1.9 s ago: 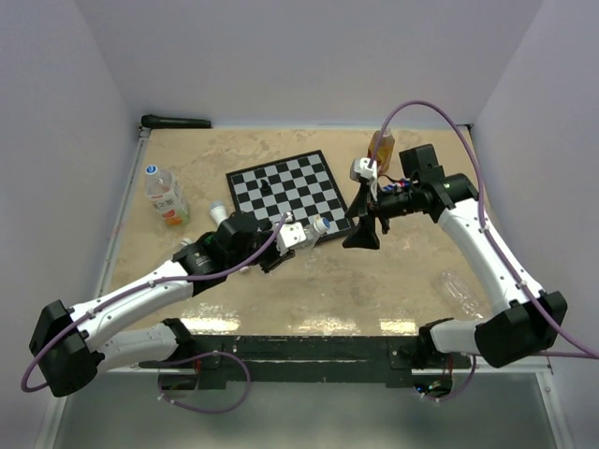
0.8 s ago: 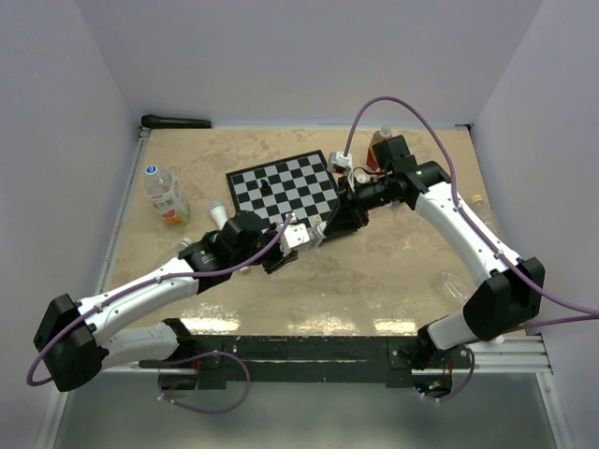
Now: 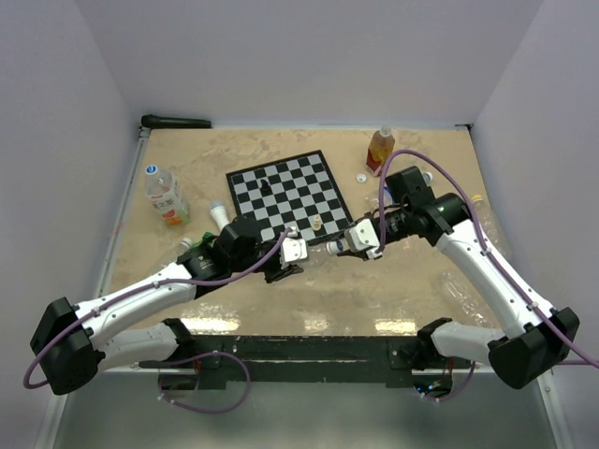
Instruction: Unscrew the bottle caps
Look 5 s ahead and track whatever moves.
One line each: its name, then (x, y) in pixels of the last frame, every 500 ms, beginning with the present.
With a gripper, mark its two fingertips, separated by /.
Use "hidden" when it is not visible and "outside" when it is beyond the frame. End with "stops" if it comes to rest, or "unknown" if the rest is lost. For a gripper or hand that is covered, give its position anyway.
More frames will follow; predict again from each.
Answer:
blue and white bottle cap: (335, 247) (332, 245) (330, 243) (327, 242) (326, 240) stops
robot's left gripper: (301, 259)/(303, 268) (298, 259)/(300, 269) (295, 259)/(297, 268) (293, 257)/(295, 267) (292, 256)/(294, 265) (290, 254)/(293, 264) stops
robot's right gripper: (338, 251)/(334, 240) (345, 252)/(342, 221) (352, 245)/(354, 216) (345, 234)/(352, 210) (341, 226)/(350, 204) (337, 230)/(347, 208) (336, 231)/(345, 209) (334, 230)/(343, 211) (332, 231)/(340, 213) (329, 232)/(337, 215) (322, 237)/(328, 223)

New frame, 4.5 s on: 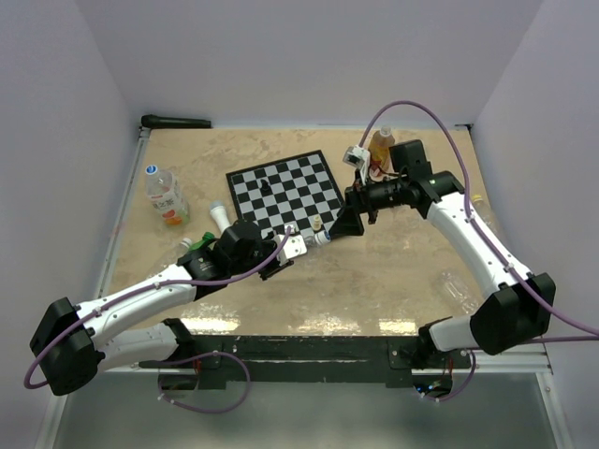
robot's right gripper: (329, 232)/(337, 215) (322, 237)/(328, 223) (319, 237)/(322, 230) (322, 239)/(323, 232) (333, 240)/(330, 228) (337, 248)/(330, 220) (349, 248)/(347, 216) (355, 254)/(352, 225) (349, 249)/(348, 223) (335, 231)/(340, 215) (319, 236)/(323, 223)

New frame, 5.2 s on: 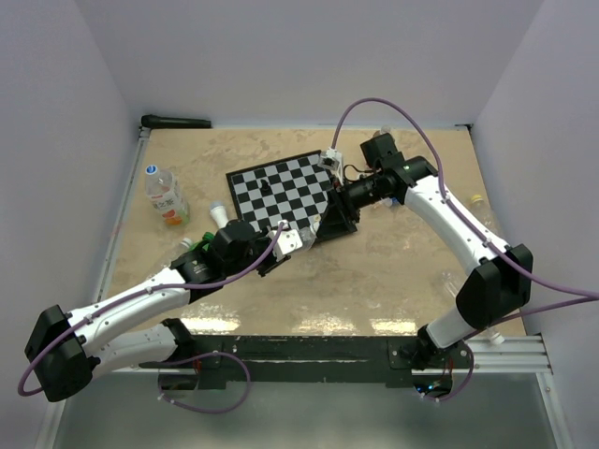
blue and white bottle cap: (319, 229) (320, 230) (329, 232) (330, 234) (323, 230) stops
robot's right gripper: (317, 234)/(319, 225) (320, 235)/(320, 228) (332, 236)/(329, 225) (332, 239)/(329, 228) (337, 246)/(330, 209) (347, 242)/(344, 203) (349, 245)/(346, 207) (351, 248)/(348, 210) (340, 247)/(339, 221) (337, 240)/(340, 215) (328, 235)/(334, 212)

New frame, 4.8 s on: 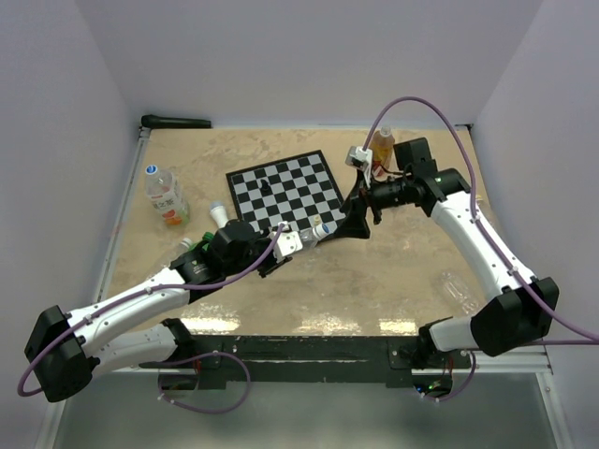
robot's right gripper: (334, 234)/(340, 210) (321, 237)/(326, 220) (323, 233)/(324, 228) (331, 240)/(328, 231) (333, 245)/(330, 215) (348, 238)/(349, 200) (351, 243)/(355, 210) (342, 237)/(348, 212) (327, 238)/(332, 220) (323, 235)/(324, 228) (328, 237)/(328, 229)

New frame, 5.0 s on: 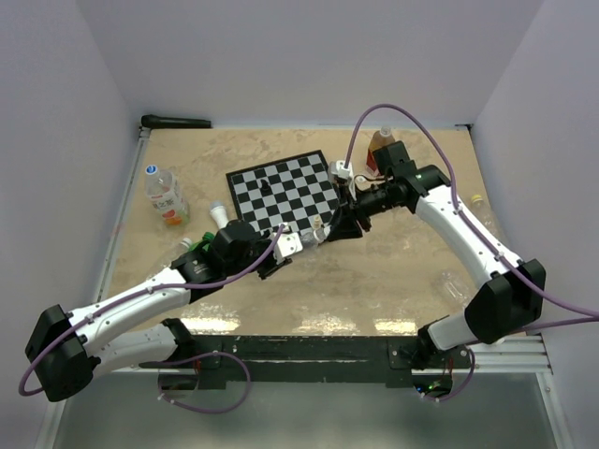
clear plastic bottle: (295, 245) (295, 245) (295, 245) (295, 245) (295, 245) (300, 242) (304, 242) (305, 242) (307, 246) (327, 223) (383, 173)
blue and white bottle cap: (328, 231) (363, 195) (366, 191) stops
robot's left gripper: (288, 250)/(292, 260) (288, 250)/(291, 259) (288, 249)/(291, 259) (288, 249)/(291, 259) (288, 250)/(291, 259) (295, 250)/(298, 259) (304, 248)/(306, 259) (307, 248)/(309, 259) (307, 250)/(309, 260) (290, 223)/(304, 261) (267, 213)/(289, 245)
robot's right gripper: (328, 237)/(328, 229) (361, 194)/(365, 186) (362, 190)/(369, 184) (360, 191)/(370, 181) (355, 180)/(371, 158) (343, 242)/(337, 204) (334, 266)/(319, 227) (324, 266)/(310, 230) (316, 254)/(309, 236) (337, 227)/(335, 209) (400, 172)/(409, 158)

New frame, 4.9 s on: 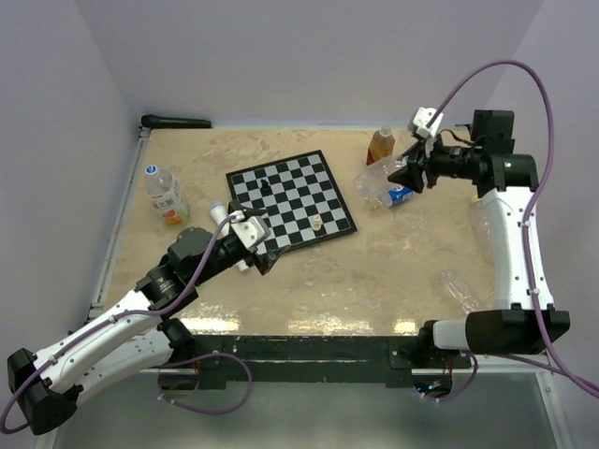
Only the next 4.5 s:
clear plastic bottle: (381, 175) (400, 161) (417, 147) (409, 145) stops
robot's right gripper: (390, 176)/(398, 160) (426, 154)/(439, 143) (418, 134)/(430, 127) (405, 145)/(416, 139) (399, 147)/(416, 137) (395, 147)/(415, 135) (394, 150)/(417, 136) (406, 152)/(433, 136) (408, 160)/(439, 147) (393, 178)/(420, 180)

